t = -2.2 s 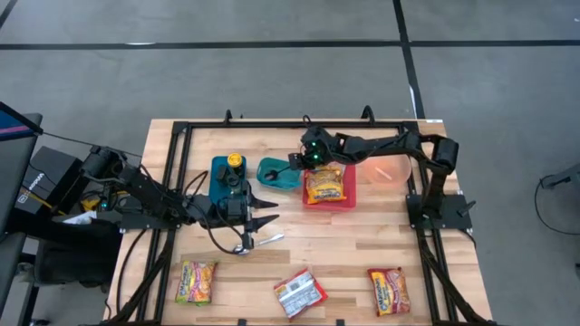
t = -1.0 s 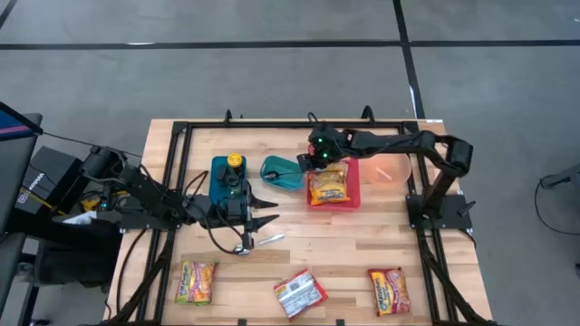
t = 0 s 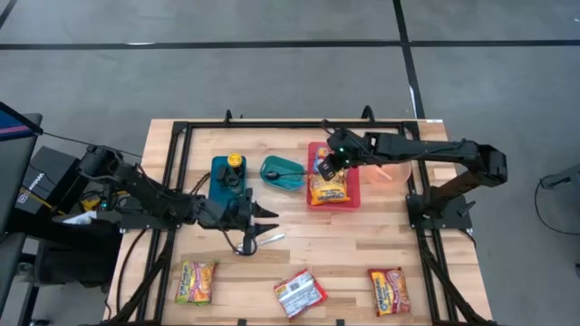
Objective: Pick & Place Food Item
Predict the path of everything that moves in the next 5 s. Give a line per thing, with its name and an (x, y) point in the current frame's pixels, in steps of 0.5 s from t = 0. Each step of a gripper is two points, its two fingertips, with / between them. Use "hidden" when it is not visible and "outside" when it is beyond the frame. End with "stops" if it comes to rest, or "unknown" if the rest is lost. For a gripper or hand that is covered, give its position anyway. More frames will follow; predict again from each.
silver spoon: (258, 244) (258, 244) (258, 244) (259, 244) (260, 244) (259, 244) (261, 244) (264, 244) (266, 244) stops
robot's left gripper: (279, 215)/(280, 224) (265, 233)/(267, 239) (231, 244)/(236, 247) (227, 248)/(232, 251) (233, 251)/(238, 252) (235, 253)/(240, 254) (238, 255)/(243, 256) (243, 256)/(248, 257) (245, 255)/(248, 255) stops

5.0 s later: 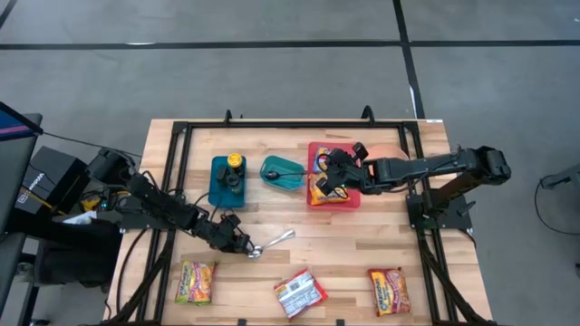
silver spoon: (270, 244) (271, 243) (275, 240) (281, 232) (287, 220) (290, 210) (291, 204) (291, 200) stops
robot's left gripper: (248, 253)/(248, 253) (249, 250)/(249, 250) (252, 248)/(252, 248) (261, 238)/(261, 238) (266, 227)/(266, 227) (270, 216)/(270, 216) (272, 212)/(272, 212) (273, 208)/(273, 208) stops
robot's right gripper: (325, 162)/(329, 158) (326, 162)/(330, 158) (330, 159)/(334, 155) (323, 171)/(326, 167) (311, 172)/(312, 168) (311, 181)/(311, 178) (310, 185)/(311, 182) (309, 188)/(310, 185) (307, 191)/(308, 188) (307, 189)/(307, 188) (307, 186)/(307, 186)

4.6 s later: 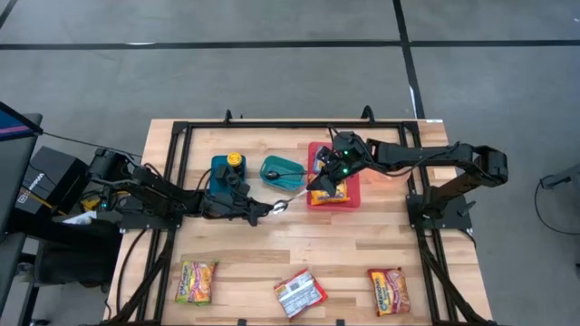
silver spoon: (292, 198) (292, 197) (293, 195) (295, 186) (294, 166) (285, 168) (286, 170) stops
robot's left gripper: (273, 206)/(273, 206) (273, 206)/(273, 206) (273, 207)/(275, 209) (270, 215)/(273, 218) (270, 214)/(273, 217) (271, 208)/(274, 211) stops
robot's right gripper: (307, 189)/(307, 188) (307, 186)/(307, 186) (308, 183)/(308, 183) (309, 178)/(309, 178) (308, 160)/(308, 159) (298, 162)/(298, 162) (298, 163)/(298, 163) (298, 166)/(298, 166) (299, 167)/(301, 167) (302, 167)/(306, 166) (309, 165)/(314, 163)

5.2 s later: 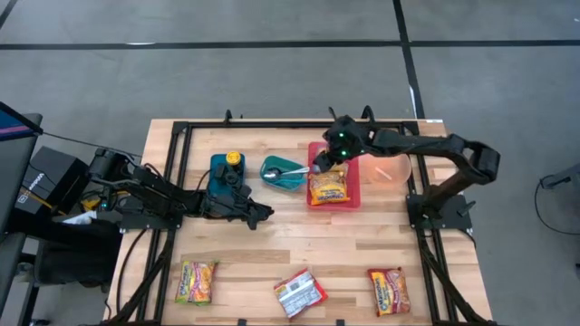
green noodle packet: (196, 283) (196, 283) (196, 283) (196, 283) (196, 283) (196, 283) (196, 283) (196, 283) (196, 283) (204, 283) (211, 283)
robot's left gripper: (271, 208)/(274, 211) (271, 208)/(274, 212) (272, 211)/(274, 215) (274, 221)/(275, 226) (267, 247)/(266, 251) (250, 264)/(248, 268) (214, 271)/(218, 271) (186, 283)/(193, 283) (169, 280)/(175, 283) (173, 281)/(179, 285) (192, 276)/(197, 279)
robot's right gripper: (313, 163)/(317, 160) (323, 160)/(327, 155) (328, 171)/(333, 164) (325, 184)/(329, 176) (321, 180)/(325, 173) stops

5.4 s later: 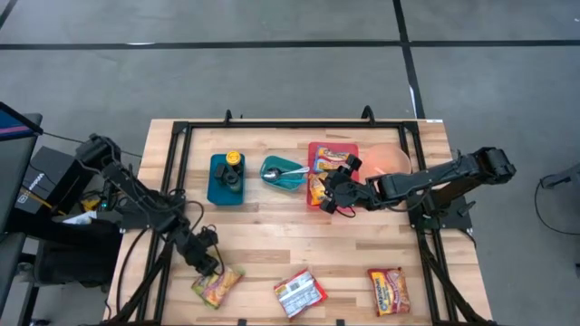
green noodle packet: (217, 283) (220, 283) (220, 283) (220, 283) (220, 283) (220, 283) (221, 283) (221, 283) (222, 283) (223, 283) (232, 281)
robot's left gripper: (206, 272)/(210, 276) (211, 270)/(216, 273) (196, 274)/(201, 276) (188, 279)/(194, 281) (192, 280)/(198, 281) (192, 282)/(202, 283) (195, 290)/(203, 291) (198, 289)/(202, 289) (201, 289)/(201, 289) (201, 289)/(201, 289) (212, 287)/(212, 287)

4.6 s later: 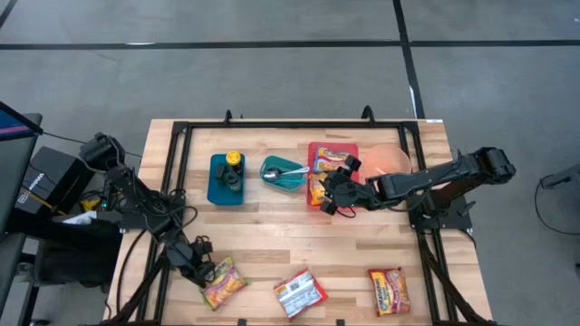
green noodle packet: (223, 283) (234, 280) (238, 266) (241, 254) (248, 247) (253, 243) (256, 249) (259, 254) (259, 254) (266, 244) (282, 240)
robot's left gripper: (203, 289)/(203, 289) (214, 285)/(214, 285) (227, 270)/(227, 270) (240, 254)/(240, 254) (249, 239)/(249, 239) (250, 248)/(250, 248) (256, 257)/(256, 257) (255, 259)/(255, 259) (255, 258)/(255, 258) (261, 248)/(261, 248) (280, 246)/(280, 246)
robot's right gripper: (320, 180)/(324, 172) (320, 180)/(324, 172) (320, 180)/(324, 172) (319, 179)/(323, 172) (310, 178)/(313, 170) (300, 187)/(299, 179) (294, 199)/(291, 191) (282, 211)/(277, 205) (283, 224)/(275, 217) (292, 214)/(285, 208) (315, 209)/(309, 201)

